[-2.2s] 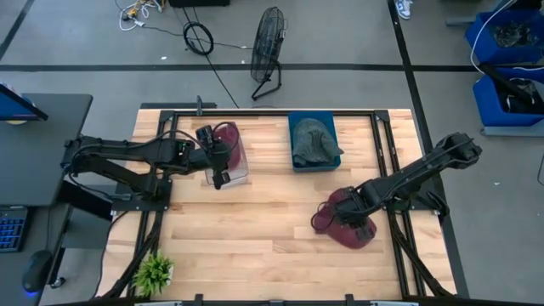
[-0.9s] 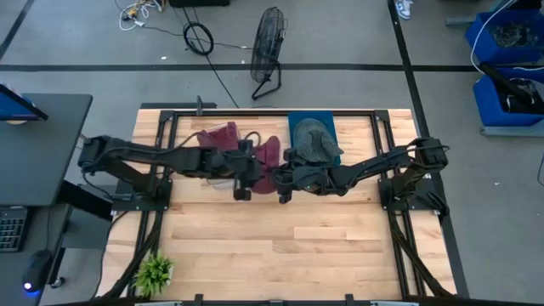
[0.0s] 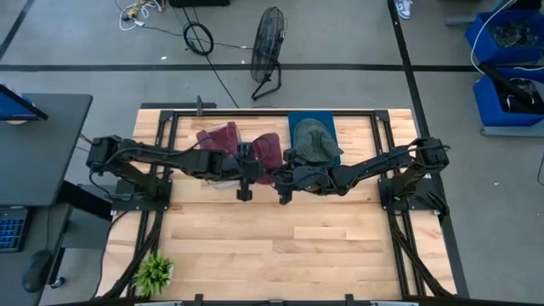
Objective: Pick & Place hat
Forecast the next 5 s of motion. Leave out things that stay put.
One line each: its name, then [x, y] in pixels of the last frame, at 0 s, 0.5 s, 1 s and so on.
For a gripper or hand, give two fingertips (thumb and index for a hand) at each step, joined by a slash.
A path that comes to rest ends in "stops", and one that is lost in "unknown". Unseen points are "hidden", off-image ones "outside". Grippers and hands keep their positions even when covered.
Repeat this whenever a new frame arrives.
maroon hat: [265, 159] [238, 150] [217, 148] [215, 147] [218, 147] stops
clear plastic bin: [224, 157] [214, 154] [209, 152] [212, 151] [216, 150] stops
robot's left gripper: [261, 168]/[261, 172] [239, 162]/[239, 163] [202, 159]/[202, 159] [214, 168]/[214, 169] [221, 160]/[220, 162] [221, 153]/[221, 164] [198, 136]/[200, 147] [194, 143]/[196, 153] [198, 148]/[200, 158] [204, 152]/[206, 162] [206, 154]/[208, 164]
robot's right gripper: [266, 171]/[266, 171] [268, 177]/[269, 172] [271, 180]/[271, 171] [270, 182]/[270, 174] [270, 182]/[270, 174] [274, 178]/[275, 169] [323, 172]/[325, 162] [347, 170]/[348, 161] [355, 168]/[356, 159] [348, 174]/[348, 166] [344, 191]/[343, 182]

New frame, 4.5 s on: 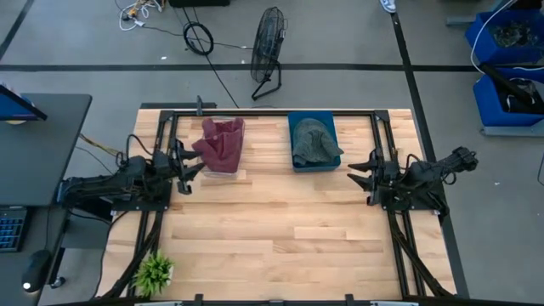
gloved human hand: outside outside outside outside outside outside outside outside outside [0, 301]/[3, 285] [15, 269]/[29, 251]
robot's right gripper: [348, 174]/[348, 166] [344, 191]/[343, 182] [340, 176]/[341, 168] [340, 168]/[342, 161] stops

